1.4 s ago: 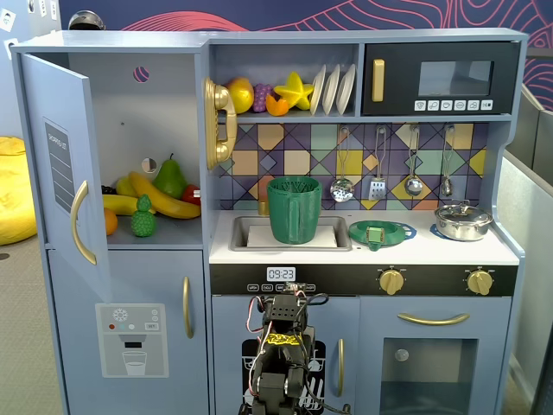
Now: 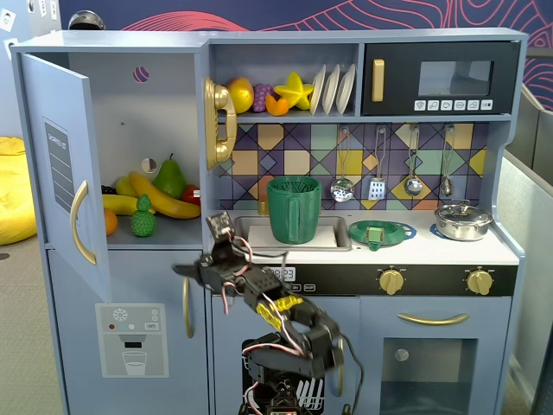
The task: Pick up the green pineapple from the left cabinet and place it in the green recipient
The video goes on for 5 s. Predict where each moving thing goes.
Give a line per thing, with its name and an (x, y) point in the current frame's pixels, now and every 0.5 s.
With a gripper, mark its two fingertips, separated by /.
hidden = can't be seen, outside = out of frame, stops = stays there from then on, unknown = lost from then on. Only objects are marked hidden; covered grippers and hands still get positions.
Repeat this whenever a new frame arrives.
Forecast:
green toy pineapple: (143, 217) (143, 217) (143, 217) (143, 217) (143, 217) (143, 217) (143, 216) (188, 201) (234, 185) (270, 173) hidden
gripper: (202, 258)/(184, 265) (185, 230)/(164, 237) (168, 221)/(147, 229) (165, 223)/(135, 230) (169, 225)/(138, 232) (163, 221)/(133, 228) (158, 225)/(151, 229) (159, 212)/(152, 218) (221, 191)/(213, 196) (291, 173)/(282, 173) (305, 171)/(297, 171)

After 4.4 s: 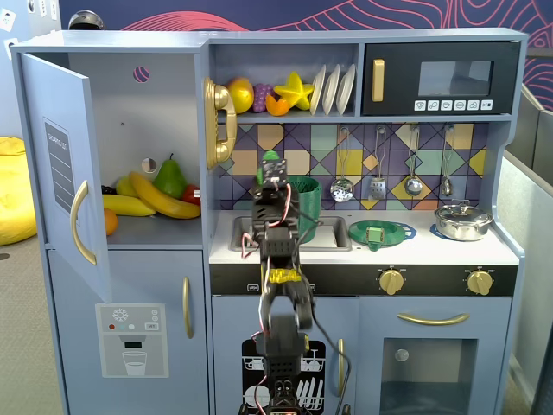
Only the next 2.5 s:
gripper: (284, 176)/(275, 177) (305, 167)/(297, 168) (306, 172)/(287, 173) (305, 167)/(286, 168) (305, 219)/(285, 218) (304, 321)/(285, 320)

